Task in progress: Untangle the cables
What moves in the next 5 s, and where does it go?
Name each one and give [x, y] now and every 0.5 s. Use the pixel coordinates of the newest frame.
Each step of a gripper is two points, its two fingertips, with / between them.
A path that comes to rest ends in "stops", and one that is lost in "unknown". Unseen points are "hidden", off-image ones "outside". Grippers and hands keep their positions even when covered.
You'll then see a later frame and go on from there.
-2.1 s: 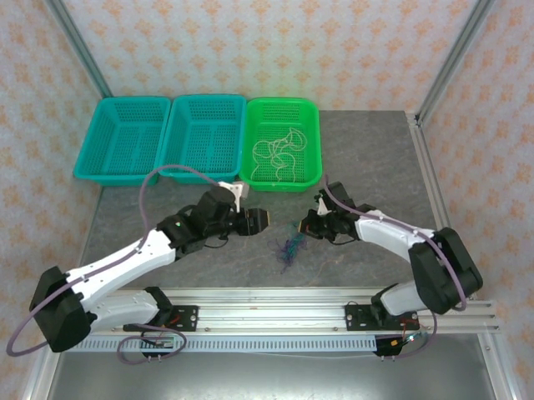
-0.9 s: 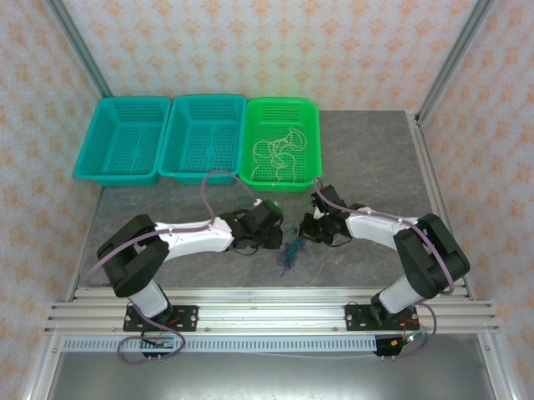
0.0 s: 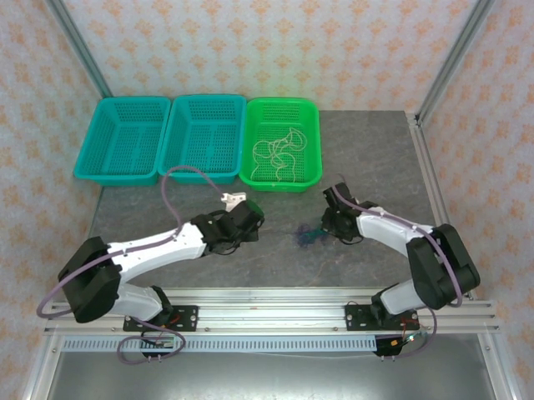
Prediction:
green cable: [316, 233] [350, 232] [310, 236] [309, 236] [318, 235] [332, 232] [347, 228] [339, 214] [340, 215] [349, 220] [354, 217]
dark purple cable: [305, 237] [327, 233] [279, 238] [279, 239] [285, 240] [295, 242] [305, 244] [305, 240] [306, 238] [309, 234] [283, 223]
thin dark cable: [305, 237] [337, 234] [291, 238] [291, 239] [296, 239] [305, 239] [313, 238] [311, 235] [311, 234] [312, 231] [283, 222]
robot's left gripper: [248, 225]/[248, 225] [212, 221]/[212, 221] [196, 228]/[196, 228] [200, 229]/[200, 229] [196, 228]/[196, 228] [177, 229]/[177, 229] [199, 239]/[210, 236] [261, 227]/[271, 230] [276, 250]/[289, 254] [274, 246]/[274, 246] [236, 223]/[236, 223]
robot's right gripper: [328, 226]/[333, 228] [371, 227]/[373, 229] [368, 221]/[372, 223] [308, 229]/[329, 234] [314, 232]/[323, 235] [369, 223]/[369, 223] [357, 215]/[357, 215] [344, 206]/[344, 206] [344, 205]/[344, 205] [359, 206]/[359, 206] [377, 212]/[377, 212]

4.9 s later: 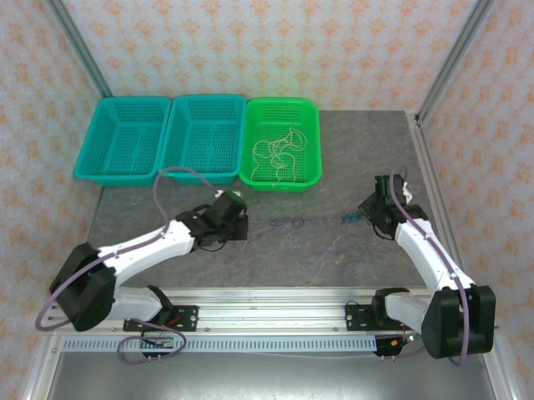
green cable: [353, 217] [359, 217] [330, 222] [294, 228] [292, 223] hidden [290, 225] stops
dark purple cable: [289, 223] [260, 223] [257, 225] [247, 227] [246, 228] [241, 229] [232, 234] [230, 234] [228, 237] [227, 233] [225, 233]
thin dark cable: [290, 222] [258, 223] [249, 223] [241, 223] [239, 225] [236, 226] [225, 231] [222, 232] [216, 236] [213, 232] [215, 231]
robot's left gripper: [241, 226]/[242, 227] [205, 225]/[206, 225] [208, 233]/[209, 233] [207, 231]/[207, 231] [205, 232]/[205, 232] [202, 231]/[202, 231] [194, 239]/[194, 239] [185, 240]/[185, 239] [175, 236]/[175, 236] [178, 236]/[178, 236] [181, 240]/[182, 240]
robot's right gripper: [374, 210]/[374, 210] [388, 213]/[388, 213] [347, 212]/[360, 219] [290, 219]/[310, 207] [306, 221]/[324, 214] [261, 232]/[273, 218] [254, 233]/[260, 224] [262, 232]/[262, 232] [330, 209]/[330, 209] [278, 222]/[288, 217] [243, 233]/[254, 227]

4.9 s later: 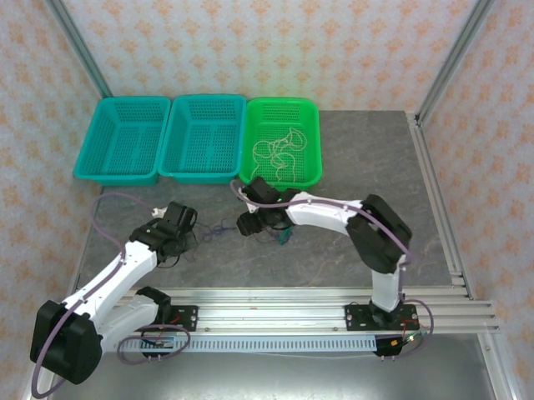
dark purple cable: [225, 233] [225, 233] [224, 233] [225, 230] [226, 226] [227, 223] [228, 224] [229, 224] [230, 225] [236, 218] [263, 210]
thin dark cable: [215, 231] [215, 231] [214, 230] [214, 228] [215, 225] [220, 220] [222, 221] [223, 222] [224, 223] [241, 212] [304, 183]
robot's left gripper: [181, 240]/[182, 240] [181, 240]/[182, 240] [181, 241]/[182, 240] [185, 236]/[186, 236] [178, 239]/[178, 239] [195, 223]/[195, 223] [196, 224]/[196, 224] [196, 227]/[196, 227] [196, 228]/[196, 228] [183, 232]/[184, 232] [183, 231]/[184, 231]
robot's right gripper: [243, 228]/[254, 222] [246, 234]/[255, 228] [249, 231]/[249, 231] [281, 223]/[281, 223] [336, 217]/[337, 218] [247, 224]/[259, 214] [243, 228]/[245, 211] [241, 222]/[241, 209] [236, 219]/[236, 216] [254, 212]/[254, 212] [323, 179]/[323, 179]

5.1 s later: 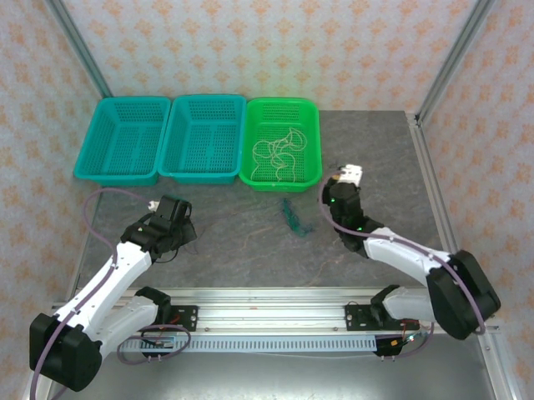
green cable: [293, 219] [300, 229] [295, 205] [234, 224] [207, 235] stops
dark purple cable: [271, 208] [279, 217] [279, 196] [218, 215] [193, 224] [196, 222] [197, 223] [197, 224] [197, 224] [197, 224] [196, 219]
thin dark cable: [322, 175] [359, 202] [372, 201] [389, 216] [370, 189] [326, 165] [279, 159] [232, 152] [215, 149] stops
robot's left gripper: [183, 232]/[184, 231] [167, 223]/[168, 223] [130, 180]/[131, 180] [97, 185]/[97, 185] [158, 179]/[159, 179] [170, 210]/[170, 210] [170, 218]/[171, 217] [172, 220]/[172, 220] [173, 221]/[174, 221] [181, 211]/[181, 211] [183, 176]/[184, 176]
robot's right gripper: [335, 177]/[335, 177] [416, 195]/[416, 195] [434, 207]/[434, 207] [449, 217]/[449, 217] [396, 174]/[396, 174] [341, 53]/[341, 53] [240, 3]/[240, 3] [215, 101]/[220, 102] [225, 124]/[244, 120] [293, 146]/[313, 135] [254, 210]/[272, 199]

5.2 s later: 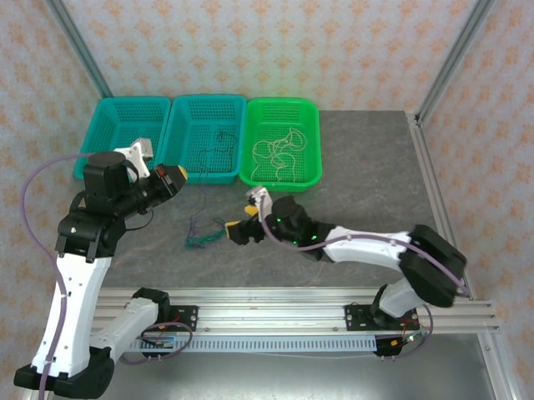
green cable: [207, 235] [205, 236] [205, 229] [278, 209] [314, 196] [315, 192] [307, 195] [304, 196] [303, 194] [306, 195] [338, 208]
dark purple cable: [195, 217] [194, 210] [183, 195] [215, 191] [246, 203] [253, 235] [250, 252] [249, 254] [249, 253] [248, 253] [244, 253]
robot's left gripper: [184, 172]/[185, 172] [180, 160]/[180, 160] [144, 139]/[144, 138] [97, 160]/[97, 160] [161, 198]/[161, 198] [192, 230]/[199, 225] [274, 197]/[286, 205] [270, 187]/[287, 196] [274, 188]/[291, 204] [275, 195]/[275, 195] [252, 188]/[253, 188]
robot's right gripper: [228, 224]/[246, 209] [199, 237]/[213, 219] [209, 237]/[211, 236] [282, 215]/[282, 215] [328, 209]/[328, 209] [318, 195]/[318, 195] [313, 201]/[313, 201] [311, 206]/[312, 206] [308, 209]/[309, 209] [311, 200]/[313, 199] [343, 210]/[345, 211]

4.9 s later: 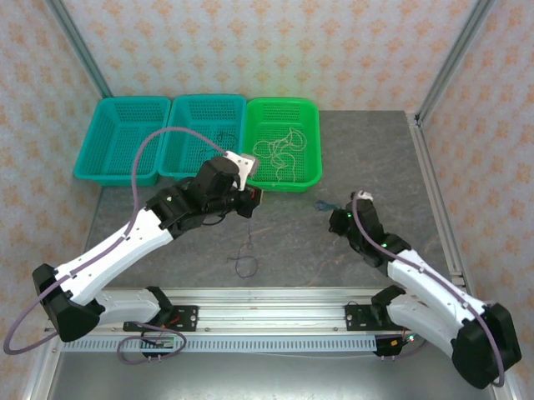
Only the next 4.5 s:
green cable: [331, 208] [364, 211] [369, 218] [368, 212] [367, 211] [363, 207] [331, 210] [313, 214] [318, 209] [343, 205]
dark purple cable: [245, 253] [226, 224] [203, 149] [198, 90] [202, 121] [212, 145] stops
robot's left gripper: [258, 190]/[258, 191] [186, 156]/[186, 156] [177, 103]/[178, 103] [151, 15]/[151, 15] [185, 90]/[185, 90] [180, 115]/[198, 106] [231, 141]/[251, 142] [277, 212]/[292, 220] [291, 206]/[291, 206] [239, 191]/[239, 191]
robot's right gripper: [337, 214]/[339, 215] [374, 234]/[375, 234] [370, 226]/[370, 227] [369, 219]/[369, 219] [370, 220]/[370, 220] [364, 213]/[364, 213] [332, 212]/[332, 212] [313, 217]/[313, 217] [318, 211]/[318, 211] [350, 210]/[353, 212]

